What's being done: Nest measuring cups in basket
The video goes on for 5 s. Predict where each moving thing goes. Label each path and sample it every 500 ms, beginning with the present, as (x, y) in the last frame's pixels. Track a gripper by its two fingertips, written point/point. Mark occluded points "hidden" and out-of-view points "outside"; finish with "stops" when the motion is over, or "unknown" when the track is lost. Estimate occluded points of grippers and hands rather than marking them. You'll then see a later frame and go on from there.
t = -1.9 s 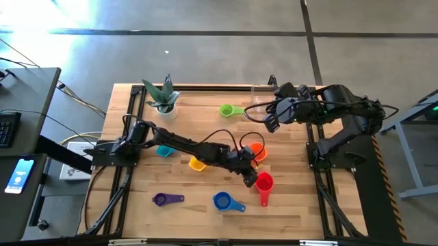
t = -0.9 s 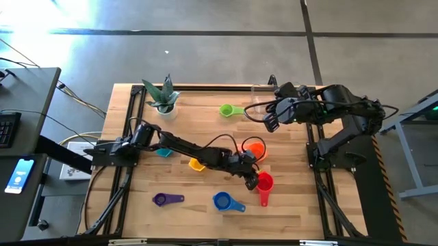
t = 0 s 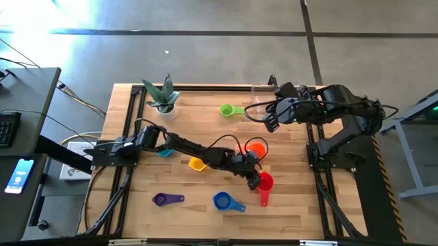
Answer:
red measuring cup: (264, 187) (263, 186) (260, 186) (257, 186) (248, 171) (240, 154) (239, 147) (239, 146) (233, 146) (227, 138) (218, 135)
robot's left gripper: (257, 173)/(260, 177) (256, 174)/(259, 178) (255, 175)/(258, 179) (256, 177)/(256, 177) (252, 163)/(252, 163) (245, 142)/(245, 143) (249, 140)/(249, 140) (251, 139)/(251, 139) (243, 139)/(242, 139) (235, 128)/(235, 128) (226, 125)/(225, 125)
robot's right gripper: (268, 106)/(273, 103) (268, 106)/(273, 103) (268, 106)/(273, 103) (268, 106)/(273, 103) (268, 108)/(272, 104) (267, 100)/(272, 97) (268, 96)/(273, 94) (263, 98)/(268, 97) (271, 88)/(277, 87) (272, 105)/(277, 104) (272, 132)/(277, 130)

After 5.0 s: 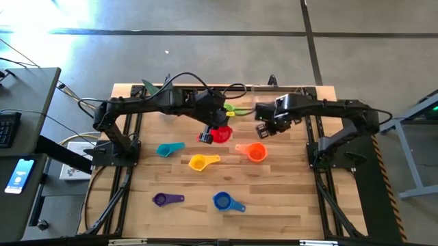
red measuring cup: (218, 135) (218, 135) (218, 135) (218, 136) (219, 137) (220, 139) (229, 143) (241, 148) stops
orange measuring cup: (253, 152) (253, 152) (253, 152) (251, 152) (247, 152) (244, 152) stops
robot's left gripper: (226, 125)/(225, 125) (226, 124)/(226, 125) (226, 125)/(226, 125) (226, 125)/(226, 125) (226, 125)/(226, 125) (230, 130)/(230, 131) (239, 135)/(239, 135) (253, 142)/(253, 142) stops
robot's right gripper: (272, 132)/(277, 130) (273, 146)/(278, 145) (271, 149)/(276, 148) (264, 149)/(268, 148) (257, 147)/(261, 147) (260, 131)/(264, 131) (269, 104)/(275, 104) (270, 100)/(275, 100) stops

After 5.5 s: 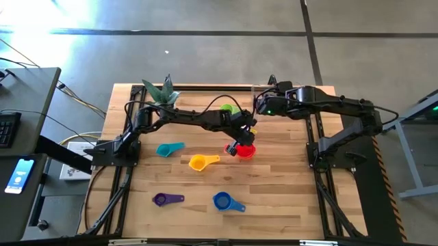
robot's left gripper: (251, 144)/(251, 144) (250, 145)/(250, 145) (249, 145)/(249, 146) (249, 136)/(247, 140) (235, 129)/(234, 134) (216, 128)/(215, 133) (199, 135)/(198, 140) (189, 139)/(189, 144) (185, 148)/(186, 153) (181, 163)/(182, 168) (178, 170)/(178, 175)
robot's right gripper: (272, 102)/(277, 101) (272, 102)/(277, 101) (272, 102)/(277, 101) (272, 102)/(277, 102) (274, 98)/(280, 98) (271, 102)/(276, 101) (260, 115)/(265, 115) (249, 141)/(253, 140) (241, 166)/(245, 163) (229, 183)/(234, 177) (226, 188)/(230, 181)

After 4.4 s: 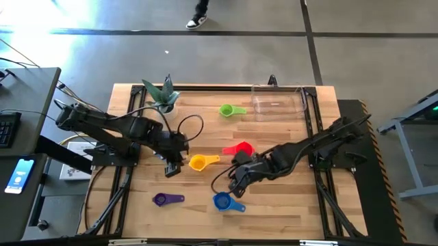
blue measuring cup: (227, 202) (227, 202) (227, 202) (227, 202) (227, 202) (229, 202) (229, 200) (232, 189) (241, 168) (248, 152) (251, 151)
robot's left gripper: (182, 160)/(183, 165) (178, 169)/(179, 174) (177, 171)/(177, 177) (177, 171)/(177, 177) (178, 171)/(178, 177) (178, 170)/(179, 176) (178, 170)/(179, 176) (182, 166)/(183, 171) (198, 145)/(199, 150) (208, 124)/(209, 129) (221, 127)/(221, 132)
robot's right gripper: (232, 181)/(237, 175) (226, 187)/(231, 181) (223, 191)/(227, 185) (225, 197)/(229, 190) (226, 194)/(228, 192) (229, 194)/(229, 194) (227, 191)/(227, 191) (233, 180)/(233, 180) (246, 159)/(246, 159) (256, 144)/(256, 144) (263, 144)/(263, 144)

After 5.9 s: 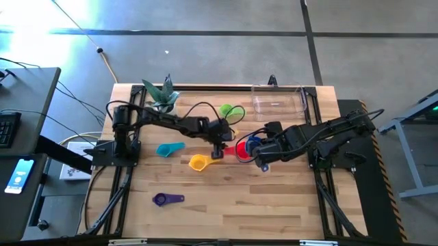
blue measuring cup: (257, 151) (257, 151) (256, 151) (254, 152) (254, 152) (254, 152) (253, 153) (250, 155) (244, 158) (240, 157) (240, 157)
robot's left gripper: (227, 142)/(227, 146) (229, 153)/(229, 157) (233, 162)/(233, 167) (231, 162)/(231, 167) (229, 160)/(229, 165) (232, 167)/(232, 172) (229, 168)/(228, 173) (223, 159)/(223, 164) (214, 141)/(213, 147) (209, 140)/(209, 145) (209, 140)/(208, 145)
robot's right gripper: (263, 144)/(263, 144) (263, 144)/(263, 144) (262, 144)/(262, 144) (260, 145)/(260, 145) (260, 145)/(260, 145) (260, 145)/(260, 145) (260, 146)/(260, 146) (258, 150)/(258, 150) (251, 154)/(251, 154) stops

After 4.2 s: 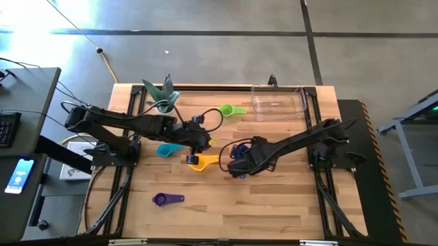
robot's left gripper: (211, 140)/(211, 145) (208, 140)/(208, 145) (209, 140)/(208, 145) (209, 139)/(208, 145) (208, 140)/(207, 145) (199, 133)/(199, 138) (177, 124)/(179, 129) (156, 124)/(159, 127) stops
robot's right gripper: (250, 155)/(250, 155) (250, 152)/(250, 152) (250, 155)/(250, 155) (248, 155)/(250, 156) (248, 156)/(252, 157) (244, 149)/(249, 149) (227, 143)/(231, 140) (208, 140)/(209, 136) (199, 144)/(200, 139) (198, 151)/(199, 147) (200, 158)/(200, 154)

